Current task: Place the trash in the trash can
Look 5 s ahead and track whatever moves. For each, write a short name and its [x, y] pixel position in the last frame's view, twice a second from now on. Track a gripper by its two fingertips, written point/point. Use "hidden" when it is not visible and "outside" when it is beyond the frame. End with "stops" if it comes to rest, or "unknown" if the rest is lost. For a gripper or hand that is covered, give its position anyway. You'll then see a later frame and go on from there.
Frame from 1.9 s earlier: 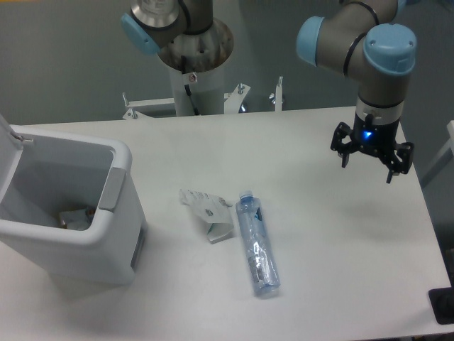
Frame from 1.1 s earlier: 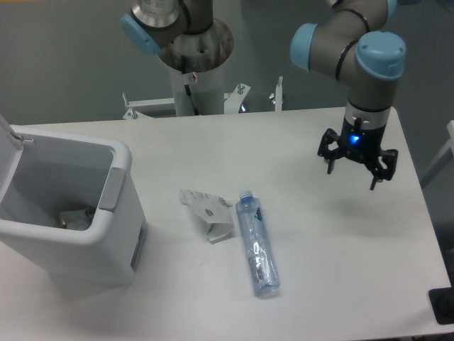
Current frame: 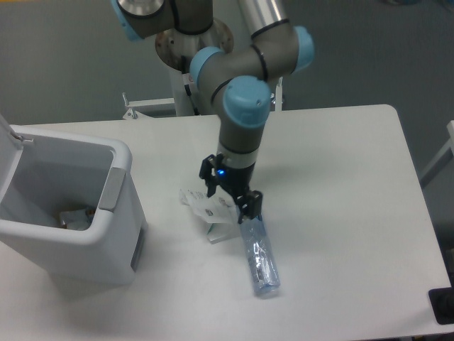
crumpled white wrapper: [209, 213] [209, 213] [202, 211] [197, 215] [197, 222] [172, 206] [100, 182] [79, 199] [86, 212] stops
gripper: [240, 218]/[211, 195] [221, 232]/[200, 203] [210, 223]/[203, 214] [204, 215]/[204, 215] [199, 217]/[199, 217] [189, 210]/[189, 210] [94, 149]/[94, 149] [77, 154]/[44, 125] [186, 202]/[138, 177] [307, 237]/[260, 230] [303, 249]/[261, 244]

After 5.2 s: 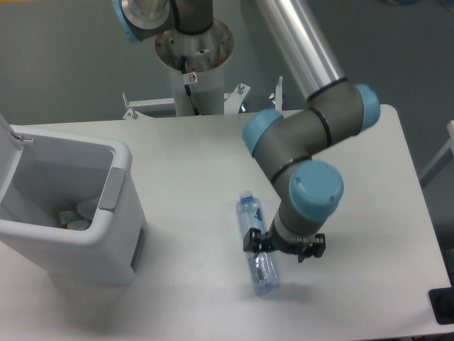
clear plastic bottle: [258, 245] [258, 245] [258, 245] [258, 245] [256, 246] [227, 251] [149, 223] [52, 203] [64, 206] [70, 207] [63, 203]
gripper: [299, 256]/[258, 252] [289, 267]/[249, 266] [284, 275]/[246, 274] [271, 276]/[253, 276] [269, 274]/[253, 273] [232, 282]/[212, 277] [148, 239]/[125, 226] [39, 213]/[17, 195] [15, 196]/outside [41, 203]/outside [214, 222]/[153, 197]

